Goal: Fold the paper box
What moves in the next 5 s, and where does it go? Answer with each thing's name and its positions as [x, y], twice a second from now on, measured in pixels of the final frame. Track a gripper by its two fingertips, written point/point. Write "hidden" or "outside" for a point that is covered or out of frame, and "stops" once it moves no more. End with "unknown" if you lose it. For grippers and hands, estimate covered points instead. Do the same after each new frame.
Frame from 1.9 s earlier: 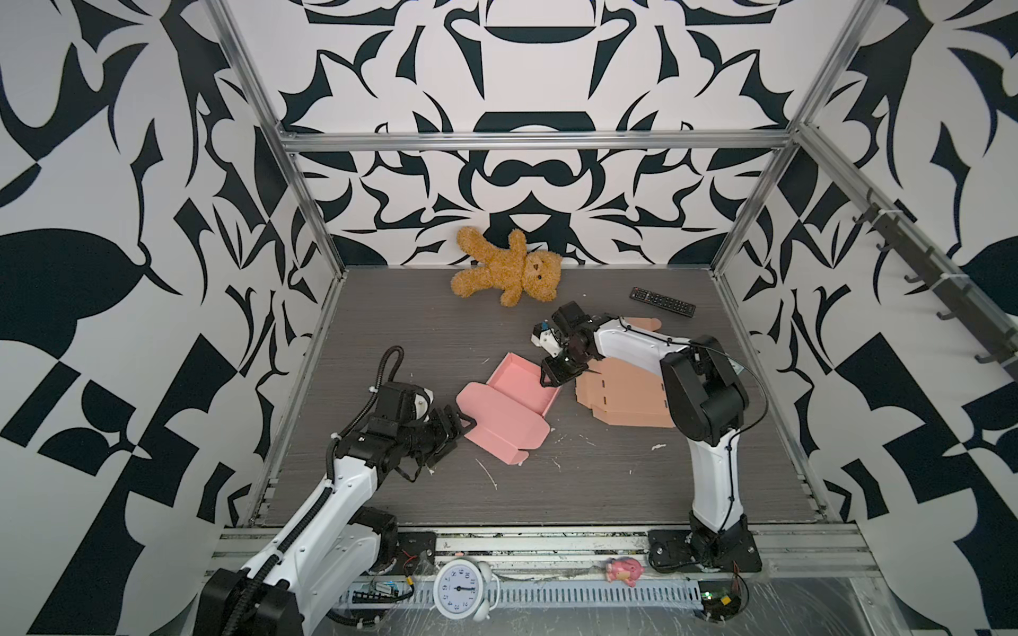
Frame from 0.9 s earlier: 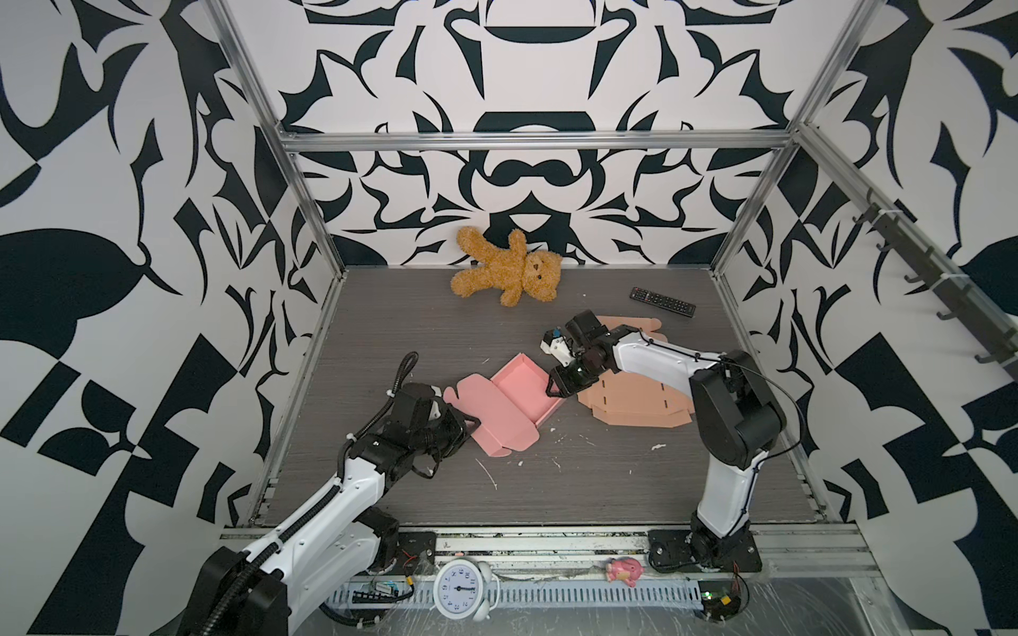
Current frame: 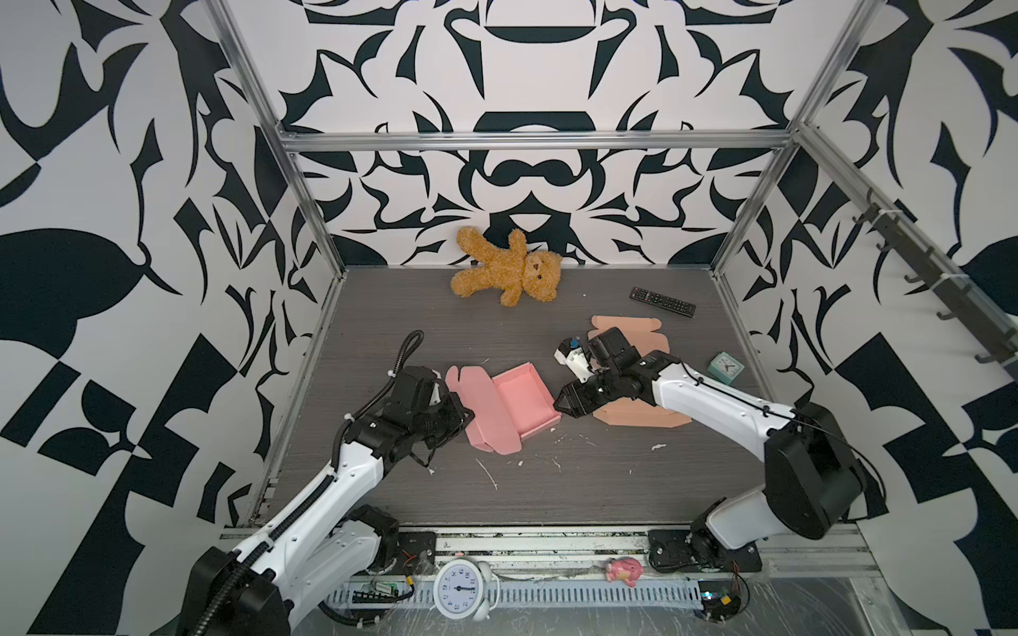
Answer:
robot's left gripper: [472, 416]/[473, 415] [481, 407]/[482, 407] [483, 406]/[485, 406] [491, 403]/[492, 404] [488, 402]/[489, 403] [487, 403]/[488, 404] [486, 403]/[488, 403] [484, 403]/[486, 403] [475, 400]/[487, 403] [458, 403]/[488, 407] [453, 409]/[483, 407]
robot's right gripper: [555, 407]/[570, 398] [543, 378]/[555, 364] [523, 377]/[527, 356] [511, 375]/[511, 354] [518, 365]/[520, 344] [515, 366]/[516, 346] [510, 371]/[509, 356] [511, 367]/[511, 365] [513, 365]/[513, 365] [528, 370]/[528, 370] [535, 384]/[535, 384]

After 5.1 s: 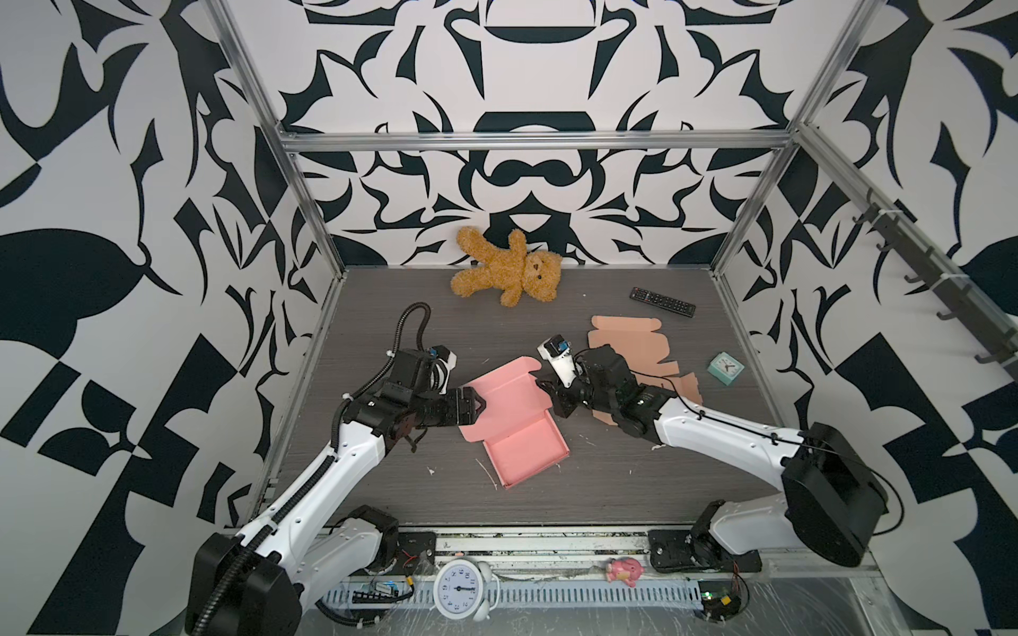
pink paper box: [514, 421] [514, 415] [512, 413] [512, 414] [512, 415] [508, 414] [506, 389] stops
robot's left gripper: [453, 407]/[484, 404] [466, 409]/[488, 406] [468, 411]/[481, 409] [466, 413]/[474, 413] [464, 416]/[468, 415] [466, 410]/[468, 410] [468, 375]/[471, 375] [469, 366]/[472, 367] [472, 368]/[474, 368] stops
robot's right gripper: [537, 382]/[537, 382] [539, 378]/[539, 378] [539, 377]/[539, 377] [540, 378]/[540, 378] [540, 378]/[540, 378] [540, 378]/[540, 378] [538, 361]/[538, 361] [536, 351]/[536, 351] [535, 355]/[536, 355] stops

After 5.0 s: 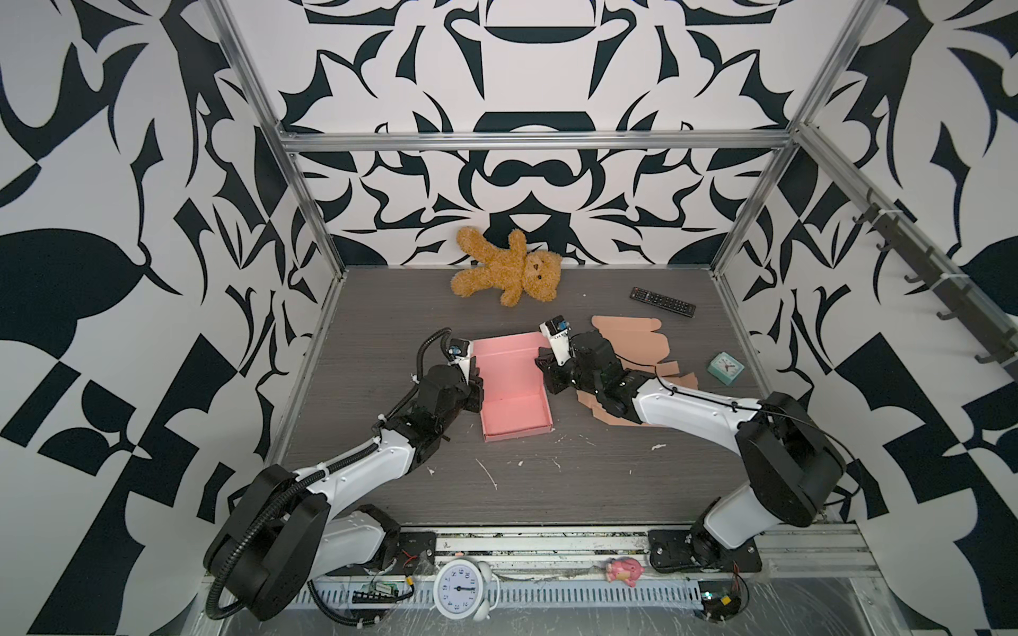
pink paper box: [512, 385] [512, 391] [520, 405] stops
robot's left gripper: [477, 370]/[479, 371] [480, 377]/[482, 378] [485, 401]/[488, 401] [485, 413]/[488, 414] [485, 416]/[491, 418] [470, 418]/[501, 427] [453, 429]/[492, 434] [451, 397]/[494, 393] [457, 389]/[494, 378] [460, 403]/[496, 392] [464, 411]/[498, 400]
robot's right gripper: [535, 362]/[537, 360] [538, 374]/[541, 372] [543, 389]/[546, 387] [545, 402]/[548, 399] [546, 409]/[555, 402] [554, 410]/[567, 399] [575, 405]/[592, 395] [562, 370]/[580, 369] [547, 368]/[565, 368] [545, 371]/[562, 372] [545, 381]/[561, 382]

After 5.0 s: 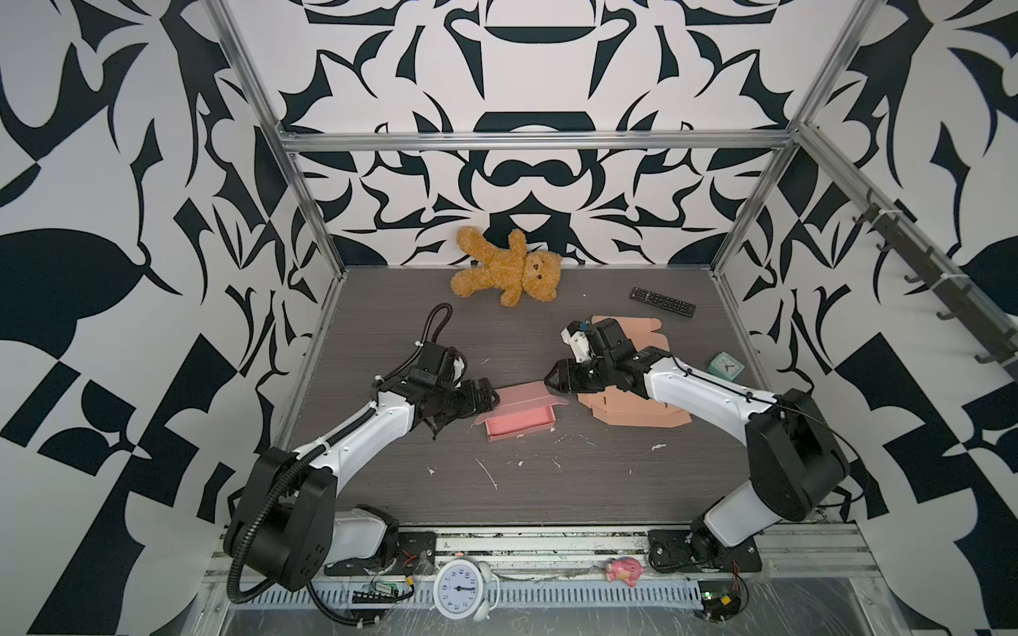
robot's left gripper: [464, 411]/[498, 400] [463, 419]/[497, 407] [464, 421]/[498, 409] [464, 425]/[498, 413] [466, 429]/[497, 418] [468, 429]/[496, 418] [470, 427]/[496, 418] [473, 425]/[498, 416] [475, 424]/[497, 417] [466, 427]/[492, 420] [464, 426]/[491, 422]
robot's right gripper: [545, 381]/[561, 382] [547, 392]/[563, 393] [546, 401]/[562, 401] [545, 405]/[561, 404] [545, 410]/[561, 409] [545, 415]/[561, 413] [545, 419]/[561, 417] [542, 421]/[559, 419] [534, 431]/[550, 428] [540, 428]/[561, 423] [540, 440]/[562, 435]

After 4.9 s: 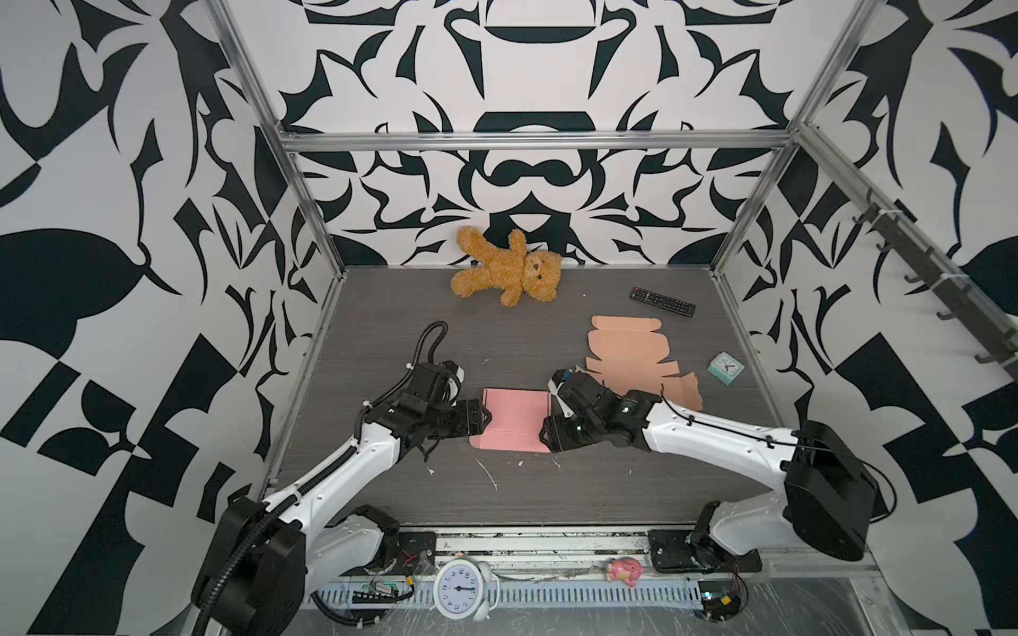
robot's left gripper: [463, 422]/[490, 417] [469, 436]/[495, 432] [479, 441]/[504, 438] [480, 447]/[505, 444] [481, 448]/[505, 445] [481, 445]/[504, 443] [482, 443]/[504, 441] [480, 448]/[502, 445] [479, 447]/[501, 445] [475, 437]/[498, 435] [495, 394]/[520, 393]
robot's right gripper: [541, 437]/[563, 432] [537, 443]/[560, 439] [533, 445]/[556, 441] [528, 451]/[551, 446] [526, 453]/[549, 448] [530, 452]/[553, 448] [530, 449]/[552, 445] [531, 448]/[553, 444] [530, 447]/[552, 442] [533, 447]/[557, 441] [536, 439]/[562, 432]

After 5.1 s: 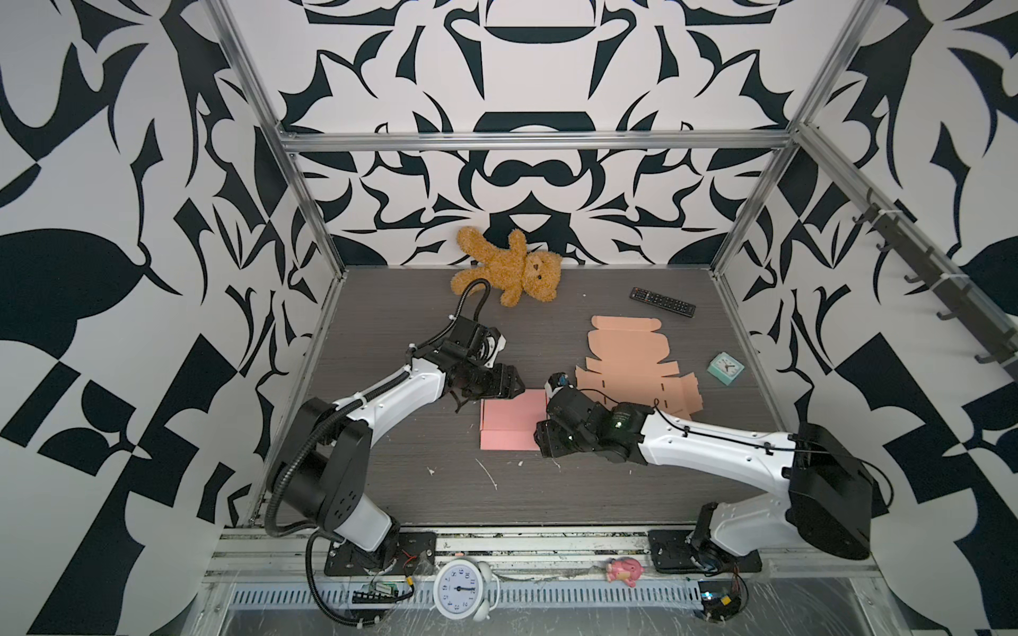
robot's left gripper: [498, 390]/[523, 389] [500, 378]/[524, 376] [500, 388]/[524, 385] [496, 400]/[519, 396] [492, 414]/[515, 409] [492, 423]/[516, 418] [492, 429]/[516, 424] [493, 432]/[517, 428] [494, 433]/[518, 429] [493, 436]/[516, 432] [489, 446]/[515, 441]
robot's right gripper: [536, 437]/[562, 431] [537, 439]/[561, 433] [540, 439]/[562, 433] [542, 440]/[563, 434] [547, 447]/[564, 442] [546, 451]/[562, 447] [546, 455]/[561, 451] [544, 459]/[559, 454] stops

